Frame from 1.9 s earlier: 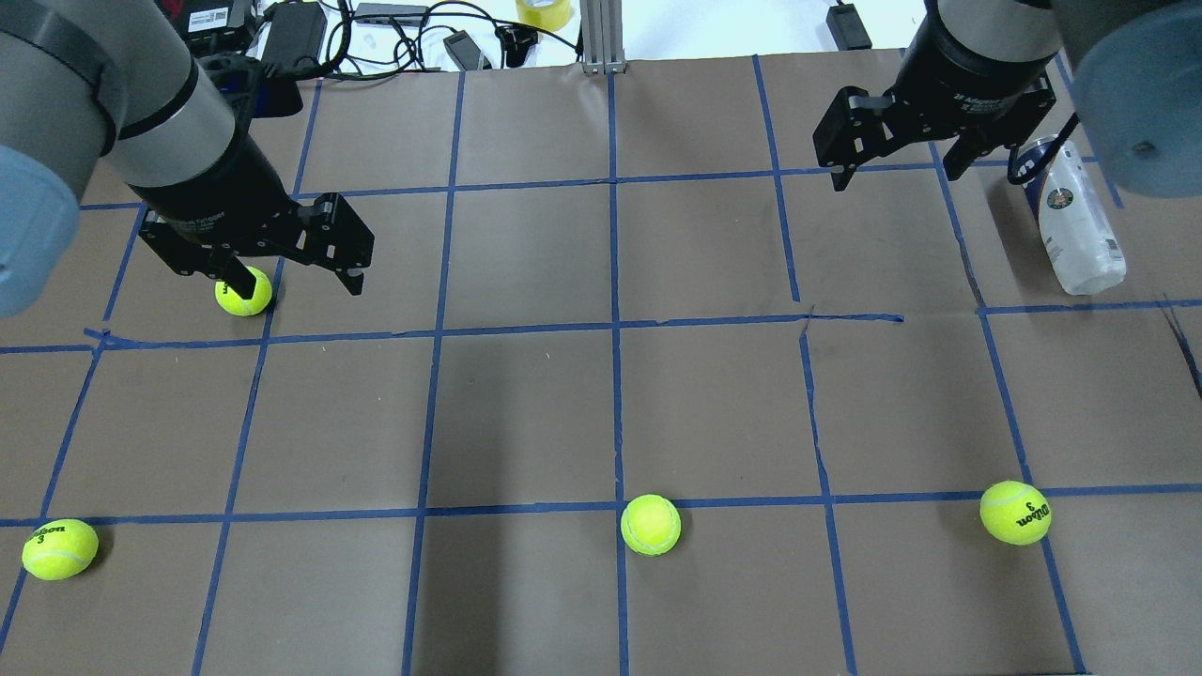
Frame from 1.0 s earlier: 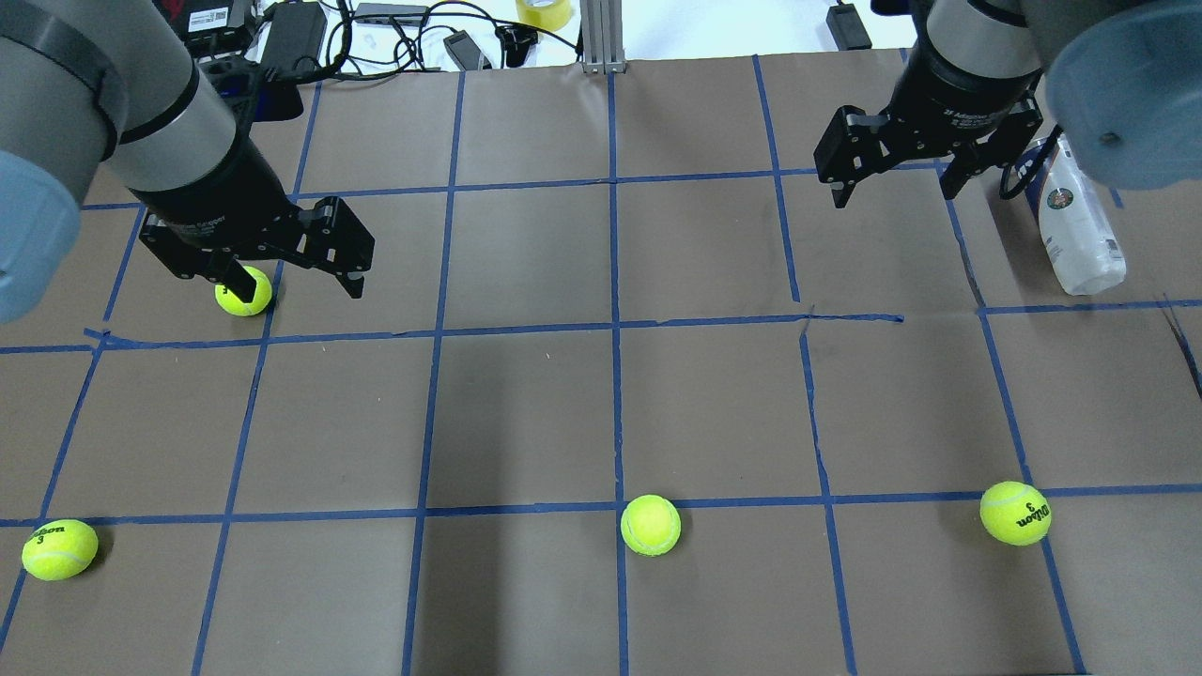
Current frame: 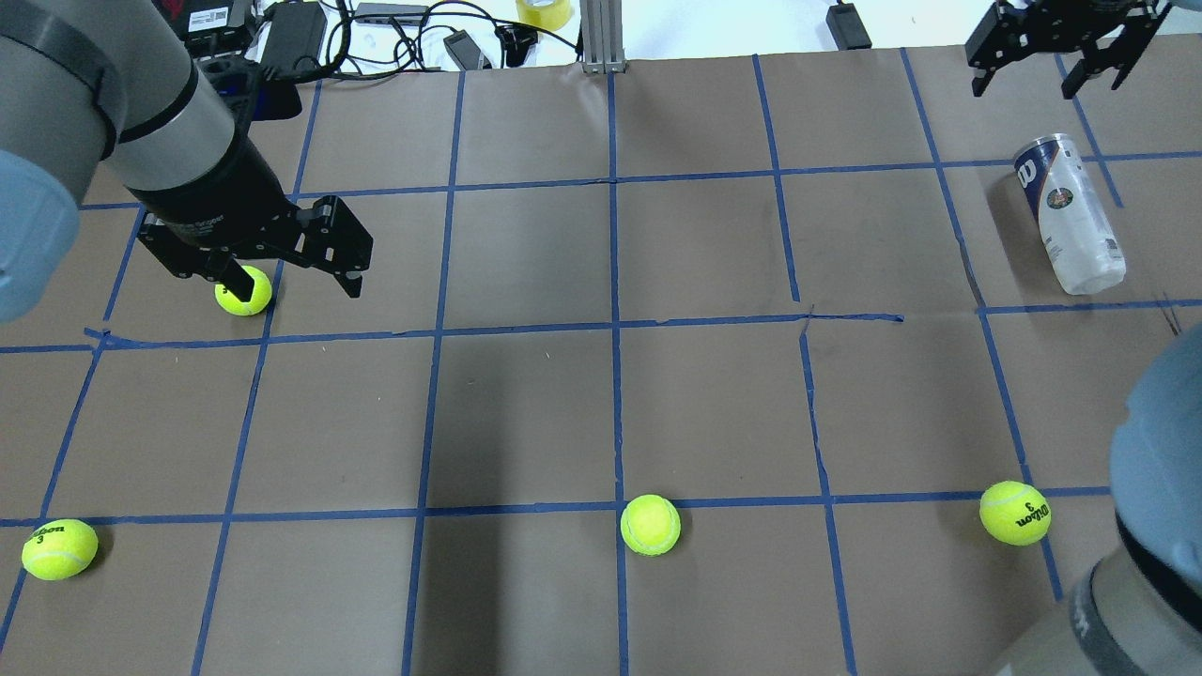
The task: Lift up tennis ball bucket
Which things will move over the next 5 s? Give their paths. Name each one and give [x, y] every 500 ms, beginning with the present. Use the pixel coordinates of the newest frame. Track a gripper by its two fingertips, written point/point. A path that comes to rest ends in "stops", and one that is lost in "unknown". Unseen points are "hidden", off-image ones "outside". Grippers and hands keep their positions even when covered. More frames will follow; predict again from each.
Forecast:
white and blue tennis ball can: [1071, 214] [1071, 214] [1071, 214] [1071, 214] [1071, 214] [1071, 213] [1072, 189] [959, 175] [838, 161] [693, 192] [631, 252]
robot's left gripper: [254, 293]/[353, 289] [254, 294]/[353, 289] [254, 294]/[353, 289] [248, 294]/[348, 291] [243, 295]/[343, 292] [243, 293]/[343, 291] [242, 294]/[343, 292] [242, 295]/[342, 292] [240, 294]/[341, 291] [234, 287]/[336, 284] [215, 280]/[318, 278]
robot's right gripper: [984, 89]/[1067, 91] [1029, 114]/[1100, 111] [1035, 140]/[1102, 136] [1025, 157]/[1087, 154] [1016, 161]/[1076, 156] [1016, 165]/[1070, 159] [1012, 137]/[1060, 128] [911, 124]/[949, 99] [750, 155]/[769, 113] [601, 223]/[599, 173] [550, 289]/[546, 239]

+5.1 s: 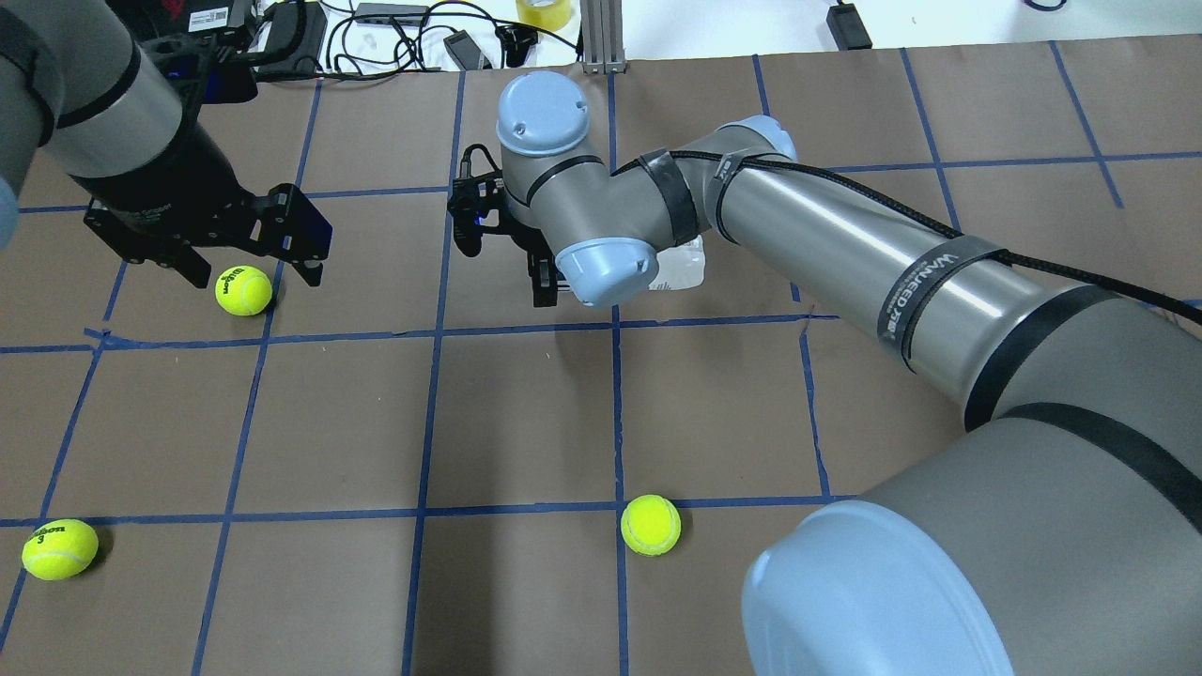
white and blue tennis ball can: [622, 263] [608, 281] [605, 285] [605, 285] [605, 285] [605, 285] [605, 285] [605, 285] [593, 266] [580, 244] [553, 222]
robot's left gripper: [211, 279]/[314, 277] [194, 282]/[297, 281] [193, 283]/[296, 283] [203, 280]/[304, 279] [311, 238]/[391, 228] [415, 197]/[475, 178] [475, 239]/[523, 217] [515, 274]/[558, 249] [537, 292]/[577, 270] [554, 246]/[565, 238] [546, 170]/[549, 167]
robot's right gripper: [545, 294]/[542, 244] [549, 308]/[547, 249] [556, 290]/[555, 229] [656, 224]/[670, 162] [770, 191]/[822, 133] [835, 140]/[930, 113] [880, 130]/[995, 119] [865, 153]/[980, 158] [842, 168]/[952, 176] stops

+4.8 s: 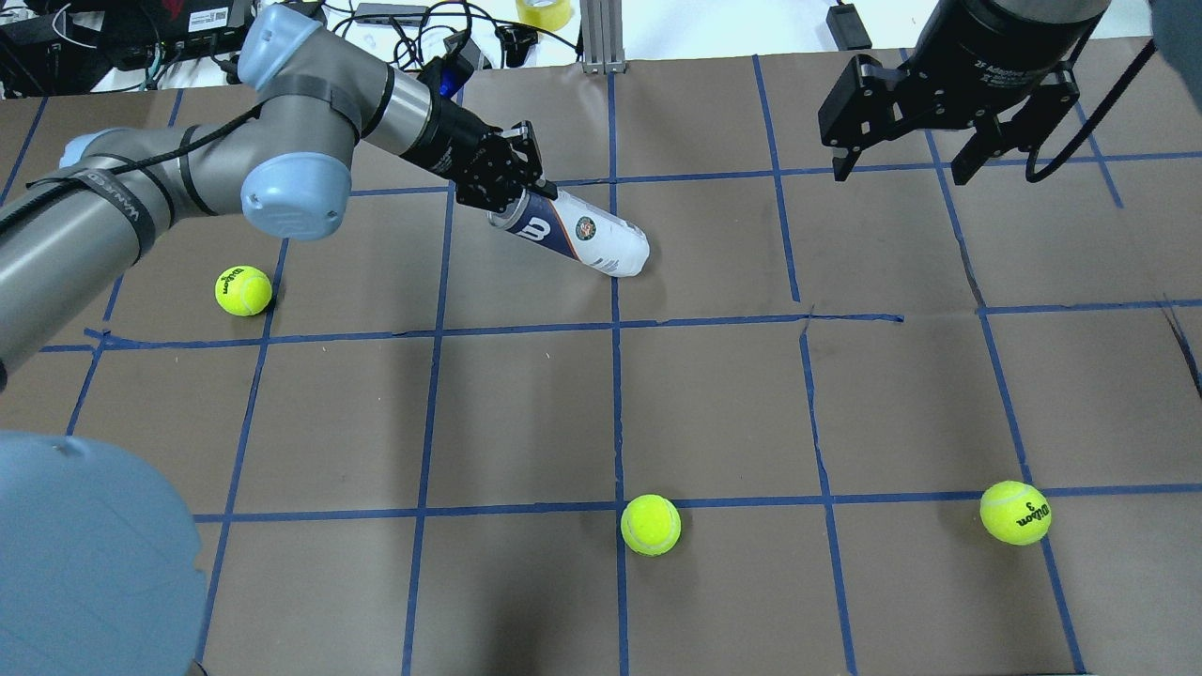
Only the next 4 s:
white and blue tennis ball can: [571, 229] [523, 209] [491, 203] [489, 221] stops
robot's left gripper: [549, 198]/[553, 195] [529, 151]/[533, 149] [497, 173]/[502, 173] [501, 200]/[505, 201] [497, 203]/[525, 207] [468, 173]/[542, 181] [389, 143]/[479, 152] [296, 177]/[389, 176] [255, 225]/[348, 217]

